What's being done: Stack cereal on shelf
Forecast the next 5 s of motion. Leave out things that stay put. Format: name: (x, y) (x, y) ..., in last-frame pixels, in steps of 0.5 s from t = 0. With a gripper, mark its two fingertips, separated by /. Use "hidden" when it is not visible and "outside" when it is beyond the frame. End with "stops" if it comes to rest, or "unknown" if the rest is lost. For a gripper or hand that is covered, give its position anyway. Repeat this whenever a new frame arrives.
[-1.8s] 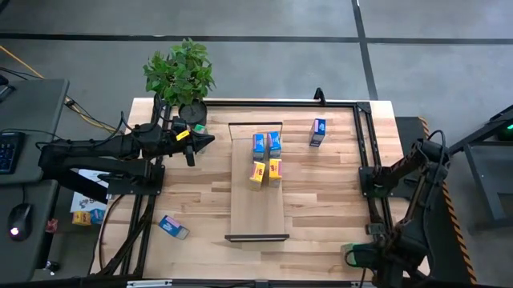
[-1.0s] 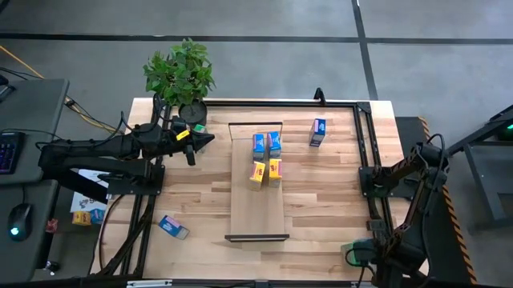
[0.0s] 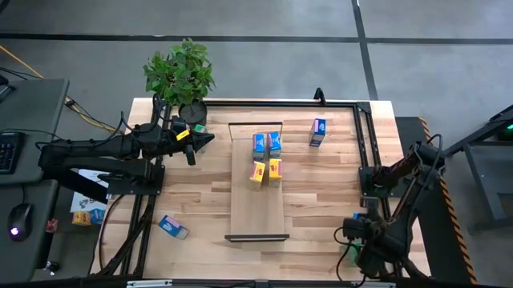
blue cereal box: (366, 229) (366, 229) (366, 229) (366, 229) (366, 229) (366, 229) hidden hidden (330, 163) (303, 154) (277, 158)
robot's left gripper: (214, 136)/(214, 136) (214, 134)/(214, 134) (214, 134)/(214, 134) (214, 134)/(214, 134) (215, 134)/(215, 134) (215, 134)/(215, 134) (215, 134)/(215, 134) (215, 134)/(215, 134) (215, 134)/(215, 134) (213, 124)/(213, 126) (245, 128)/(245, 142)
robot's right gripper: (359, 220)/(359, 220) (362, 217)/(362, 217) (368, 198)/(368, 198) (366, 216)/(378, 214) (363, 225)/(383, 222) (362, 225)/(382, 223) (353, 228)/(373, 226) (358, 229)/(371, 227) (348, 197)/(353, 196) (301, 154)/(306, 149) (282, 160)/(285, 154)

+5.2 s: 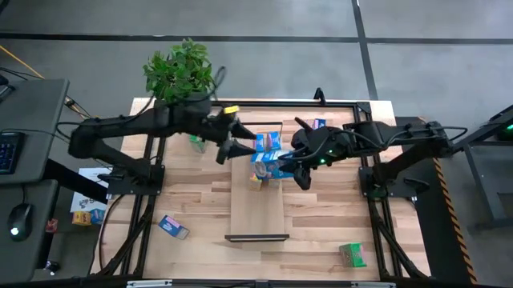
blue cereal box: (272, 165) (269, 167) (268, 164) (255, 154) (234, 136) (226, 135) (232, 143) (239, 147) (240, 149) (239, 152) (237, 153)
robot's left gripper: (256, 138)/(256, 152) (264, 156)/(262, 169) (266, 161)/(263, 173) (261, 157)/(260, 162) (230, 136)/(230, 142) (225, 136)/(227, 140) (228, 144)/(231, 148) (236, 146)/(240, 151) (238, 150)/(242, 155) (236, 155)/(241, 162) (236, 158)/(241, 167)
robot's right gripper: (280, 168)/(282, 161) (277, 170)/(278, 163) (273, 167)/(274, 160) (282, 165)/(285, 153) (323, 159)/(331, 147) (303, 165)/(309, 156) (293, 162)/(299, 155) stops

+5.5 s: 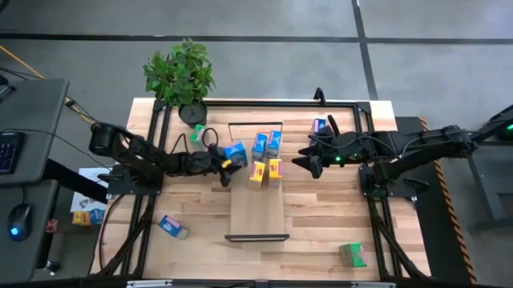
robot's left gripper: (237, 158)/(241, 167) (234, 156)/(238, 165) (233, 153)/(236, 162) (227, 148)/(228, 158) (214, 173)/(214, 174) (225, 167)/(225, 167) (232, 169)/(232, 169) (242, 166)/(242, 166) (242, 163)/(242, 163) (221, 144)/(222, 145) (209, 139)/(211, 146)

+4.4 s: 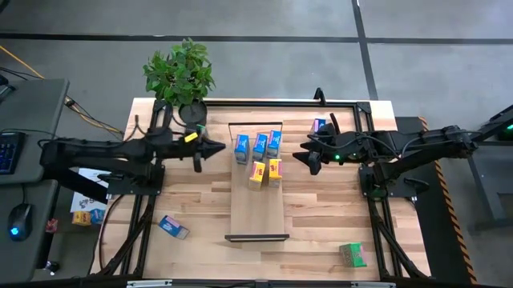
robot's left gripper: (226, 146)/(226, 147) (210, 140)/(212, 146) (200, 128)/(208, 136) (174, 134)/(187, 138) (189, 130)/(201, 134) (191, 132)/(203, 136) (190, 134)/(201, 138) (190, 140)/(202, 146) (190, 141)/(202, 147) (194, 137)/(205, 142) (203, 134)/(213, 141)
robot's right gripper: (293, 154)/(300, 146) (293, 153)/(300, 145) (294, 152)/(302, 144) (305, 140)/(316, 133) (304, 136)/(315, 129) stops

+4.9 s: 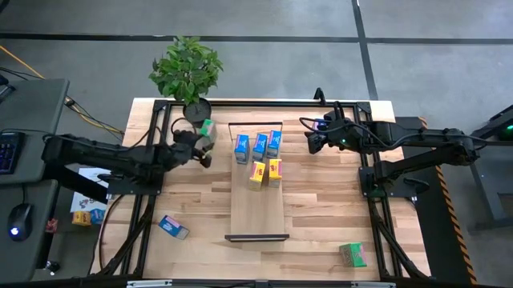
robot's left gripper: (204, 135)/(214, 143) (204, 133)/(213, 140) (205, 135)/(213, 142) (202, 131)/(214, 142) (193, 129)/(208, 138) (195, 125)/(210, 135) (200, 123)/(215, 132) (202, 125)/(214, 132) (200, 127)/(209, 133) (199, 126)/(208, 133) (198, 123)/(210, 132)

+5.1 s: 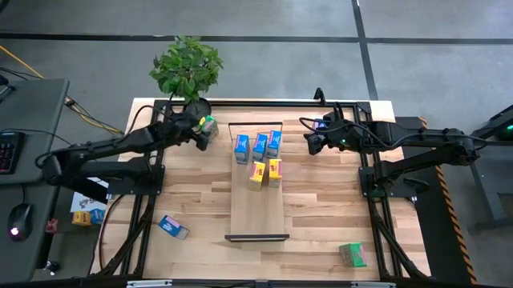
green cereal box: (208, 130) (208, 130) (209, 130) (209, 152) (221, 182) (239, 206) (242, 204) (241, 201) (246, 200) stops
robot's left gripper: (198, 123)/(210, 132) (202, 127)/(214, 135) (205, 128)/(210, 132) (201, 151)/(203, 155) (210, 168)/(210, 173) (237, 199)/(234, 208) (241, 200)/(237, 207) (240, 196)/(235, 203) (245, 195)/(241, 203) (250, 193)/(244, 206) (236, 188)/(230, 201)

